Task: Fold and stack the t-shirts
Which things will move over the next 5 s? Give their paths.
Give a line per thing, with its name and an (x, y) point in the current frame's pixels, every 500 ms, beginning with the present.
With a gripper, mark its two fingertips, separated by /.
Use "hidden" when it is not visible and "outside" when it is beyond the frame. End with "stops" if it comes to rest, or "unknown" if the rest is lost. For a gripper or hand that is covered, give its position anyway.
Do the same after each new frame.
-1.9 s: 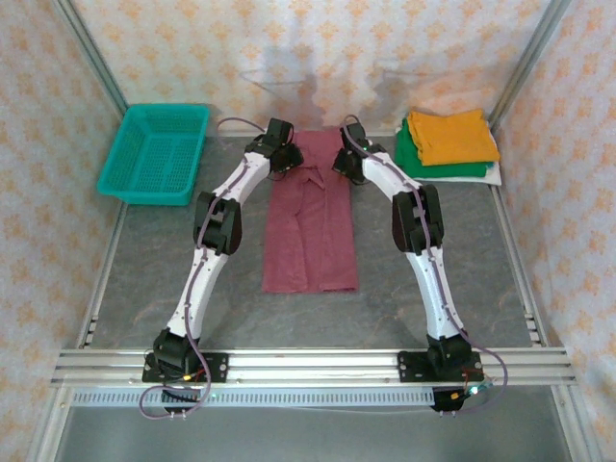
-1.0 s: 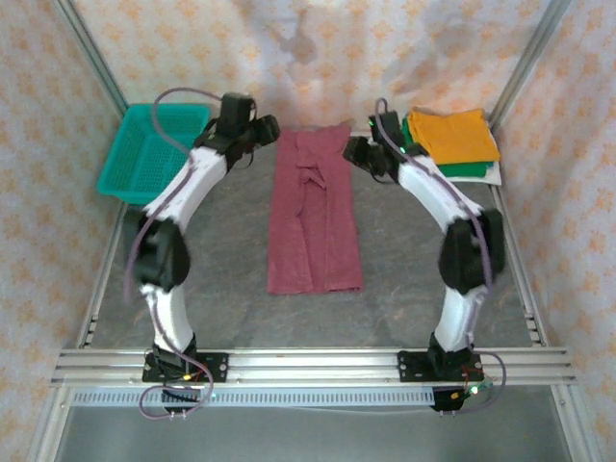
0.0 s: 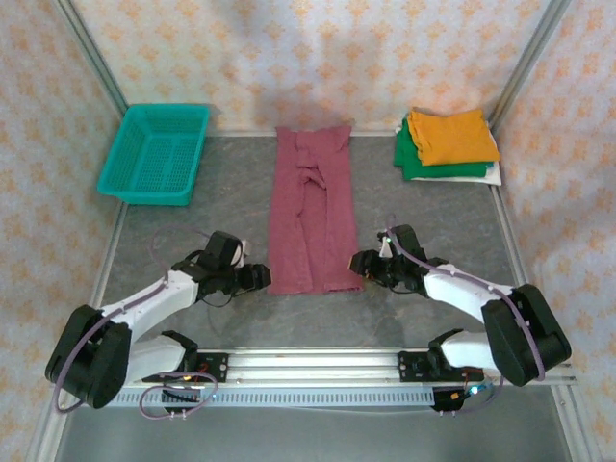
maroon t-shirt with white print: (314, 214) (314, 214) (314, 214) (314, 214) (312, 216) (310, 219) (309, 213) (309, 196) (309, 189) stops
robot's left gripper: (255, 285)/(269, 280) (266, 287)/(279, 284) (270, 287)/(277, 286) (273, 285)/(273, 285) (272, 284)/(272, 284) (268, 273)/(268, 273) (261, 285)/(261, 285) (267, 223)/(267, 223) (273, 184)/(273, 184) (259, 148)/(269, 145) (272, 215)/(276, 215)
robot's right gripper: (351, 265)/(363, 271) (351, 267)/(362, 272) (351, 268)/(363, 274) (350, 275)/(361, 281) (350, 281)/(351, 282) (350, 275)/(350, 275) (352, 283)/(352, 283) (347, 228)/(347, 229) (344, 195)/(344, 195) (346, 150)/(355, 155) (334, 218)/(334, 218)

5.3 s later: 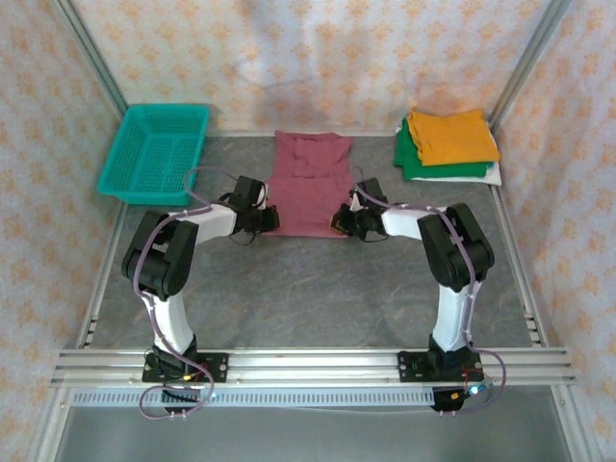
maroon t-shirt with white print: (309, 186) (304, 199) (304, 207) (304, 207) (304, 207) (304, 207) (304, 216) (304, 225) (305, 228) (308, 211) (307, 206)
robot's left gripper: (275, 222)/(277, 222) (272, 251)/(273, 250) (257, 264)/(268, 259) (261, 260)/(272, 257) (268, 256)/(270, 255) (269, 255)/(269, 255) (269, 255)/(269, 255) (261, 259)/(261, 259) (262, 269)/(262, 269) (266, 203)/(266, 203) (262, 183)/(264, 182)
robot's right gripper: (332, 225)/(332, 225) (338, 245)/(338, 245) (349, 242)/(356, 246) (349, 246)/(355, 250) (349, 247)/(358, 253) (346, 247)/(354, 252) (339, 246)/(342, 248) (346, 253)/(346, 253) (352, 258)/(352, 258) (353, 199)/(353, 199) (349, 176)/(349, 176)

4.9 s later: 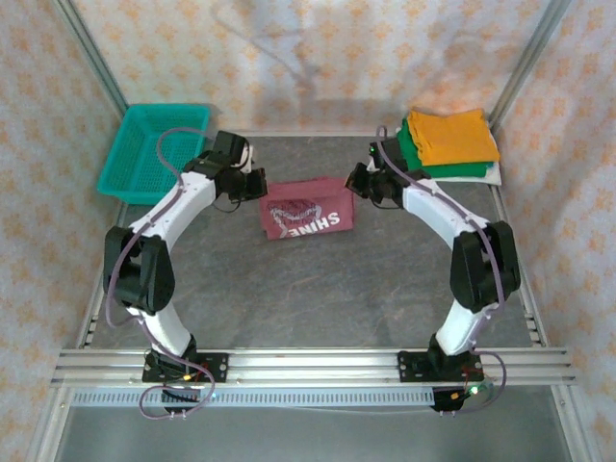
maroon t-shirt with white print: (307, 207) (309, 200) (311, 193) (310, 210) (309, 226) (307, 230) (308, 230) (310, 228) (308, 227) (310, 209) (391, 150)
robot's left gripper: (264, 191)/(264, 191) (251, 151)/(264, 147) (287, 189)/(298, 188) (286, 221)/(296, 220) (276, 223)/(287, 222) (274, 208)/(285, 207) (267, 239)/(279, 239) (268, 239)/(278, 239) (268, 238)/(279, 238) (251, 219)/(274, 216) (237, 199)/(265, 196)
robot's right gripper: (350, 184)/(350, 184) (347, 147)/(356, 154) (327, 182)/(331, 184) (327, 214)/(330, 215) (324, 220)/(327, 222) (322, 210)/(326, 213) (345, 220)/(361, 230) (334, 232)/(352, 241) (334, 232)/(342, 236) (330, 213)/(331, 213) (397, 136)/(398, 136)

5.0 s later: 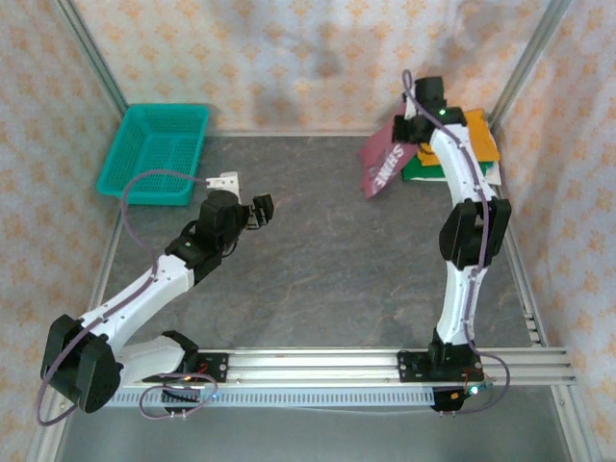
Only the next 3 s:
maroon t-shirt with white print: (391, 150) (419, 134) (443, 129) (443, 133) (444, 138) stops
robot's left gripper: (237, 199)/(265, 196) (236, 204)/(265, 202) (233, 207)/(263, 204) (188, 207)/(226, 197) (154, 237)/(190, 224) (168, 227)/(202, 218) (185, 213)/(219, 211)
robot's right gripper: (398, 134)/(399, 134) (431, 116)/(432, 115) (472, 115)/(484, 116) (473, 125)/(508, 130) (429, 214)/(465, 223) (424, 222)/(457, 233) (423, 213)/(455, 224)

